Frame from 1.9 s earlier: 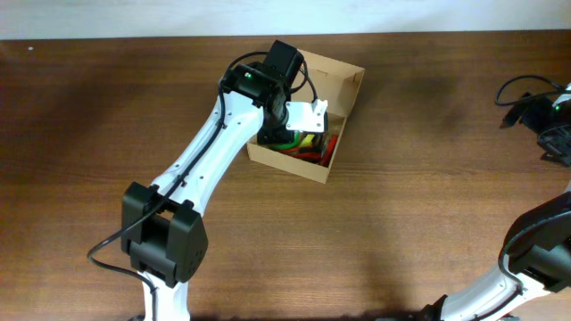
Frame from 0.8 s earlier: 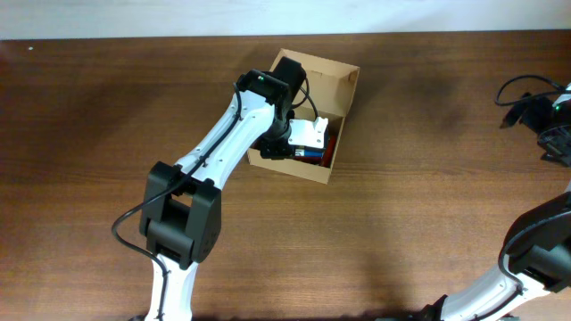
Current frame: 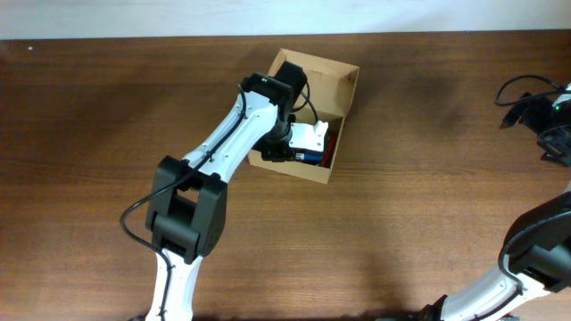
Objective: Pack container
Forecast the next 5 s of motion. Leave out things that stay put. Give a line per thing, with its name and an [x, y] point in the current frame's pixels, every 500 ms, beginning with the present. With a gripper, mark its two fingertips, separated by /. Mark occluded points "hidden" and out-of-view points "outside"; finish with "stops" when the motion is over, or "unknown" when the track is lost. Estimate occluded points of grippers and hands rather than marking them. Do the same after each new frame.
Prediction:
cardboard box with hinged lid: [304, 117] [296, 123] [291, 127] [291, 127] [291, 127] [291, 127] [291, 127] [291, 127] [290, 126] [288, 124] [286, 121]
robot's left gripper: [287, 156]/[287, 157] [289, 140]/[288, 172] [298, 133]/[298, 133] [288, 51]/[288, 51] [215, 23]/[215, 23] [171, 40]/[171, 40] [225, 81]/[225, 81] [234, 91]/[234, 91] [246, 98]/[246, 98] [252, 100]/[252, 100] [255, 89]/[255, 89]
robot's right gripper: [503, 126]/[542, 156] [503, 126]/[542, 156] [503, 126]/[542, 156] [503, 126]/[542, 156] [508, 117]/[546, 145] [479, 78]/[479, 78] [372, 106]/[372, 106] [352, 111]/[352, 111] [338, 112]/[338, 112] [333, 103]/[333, 103] [328, 78]/[328, 78]

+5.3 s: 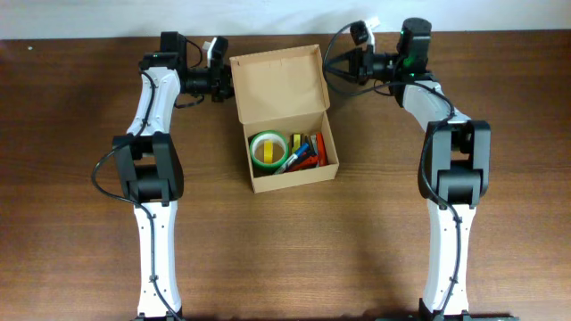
cardboard box with hinged lid: [285, 119] [285, 121] [288, 128] [291, 134] [294, 137] stops
robot's left gripper: [256, 80]/[256, 80] [250, 51]/[250, 51] [250, 65]/[250, 65] [264, 72]/[264, 72] [281, 77]/[281, 77] [298, 84]/[298, 84] [247, 63]/[247, 63] [229, 63]/[229, 63] [224, 62]/[225, 62] stops
robot's right gripper: [325, 65]/[325, 65] [326, 63]/[326, 63] [332, 55]/[332, 55] [333, 48]/[333, 48] [333, 48]/[333, 48] [333, 48]/[333, 48] [337, 51]/[337, 51] [342, 30]/[342, 30] outside outside [372, 2]/[375, 18]

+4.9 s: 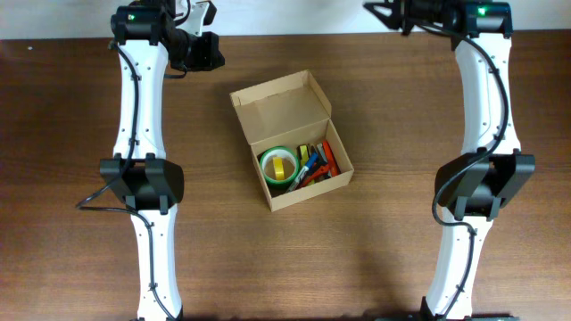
cardboard box with hinged lid: [291, 140] [291, 140] [291, 140] [296, 139] [302, 137] [304, 137] [303, 136] [303, 138] [304, 145] [306, 155] [309, 166]
robot's left gripper: [224, 62]/[224, 62] [209, 71]/[209, 71] [221, 114]/[221, 114] [250, 94]/[250, 94] [259, 90]/[259, 90] [263, 91]/[263, 91] [269, 83]/[269, 83] [278, 76]/[278, 76] [291, 89]/[291, 89] [297, 105]/[297, 105] [296, 131]/[296, 131]
robot's right gripper: outside/[368, 10] [395, 57]/[404, 62] [402, 84]/[402, 84] [386, 102]/[386, 102] [374, 103]/[374, 103] [340, 112]/[340, 112] [330, 102]/[330, 102] [335, 88]/[335, 88] [343, 82]/[343, 82] [343, 80]/[343, 80] [363, 81]/[363, 81]

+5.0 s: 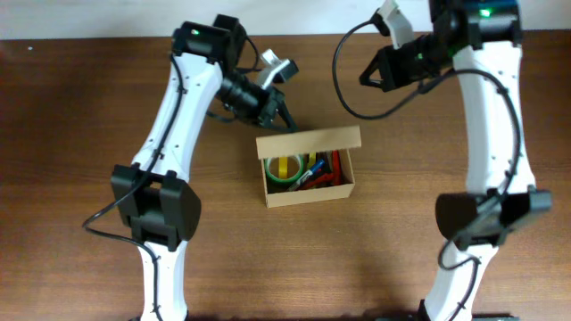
robot's left gripper: [296, 131]/[296, 131] [282, 139]/[282, 139] [261, 127]/[261, 127] [260, 165]/[260, 165] [263, 170]/[263, 170] [262, 173]/[262, 173] [258, 130]/[259, 130] [168, 60]/[193, 61] [62, 75]/[113, 63] [60, 81]/[111, 69] [60, 81]/[111, 69]
robot's right gripper: [363, 81]/[363, 81] [385, 103]/[385, 103] [359, 142]/[359, 142] [360, 170]/[360, 170] [357, 177]/[357, 177] [353, 183]/[353, 183] [344, 141]/[344, 141] [416, 75]/[418, 75] [454, 65]/[497, 79] stops

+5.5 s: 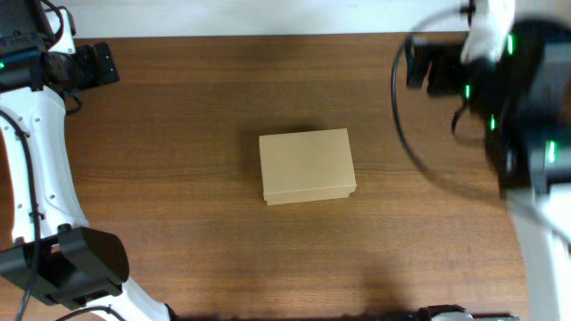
robot's left gripper: [60, 81]/[111, 69] [60, 81]/[111, 69] [60, 81]/[111, 69] [60, 81]/[111, 69] [60, 81]/[111, 69] [42, 76]/[98, 63] [69, 160]/[130, 150] [167, 203]/[212, 214] [179, 216]/[221, 226] [186, 217]/[227, 230] [185, 216]/[227, 229]
robot's right gripper: [408, 48]/[464, 42] [416, 182]/[470, 177] [404, 204]/[452, 203] [400, 207]/[446, 206] stops

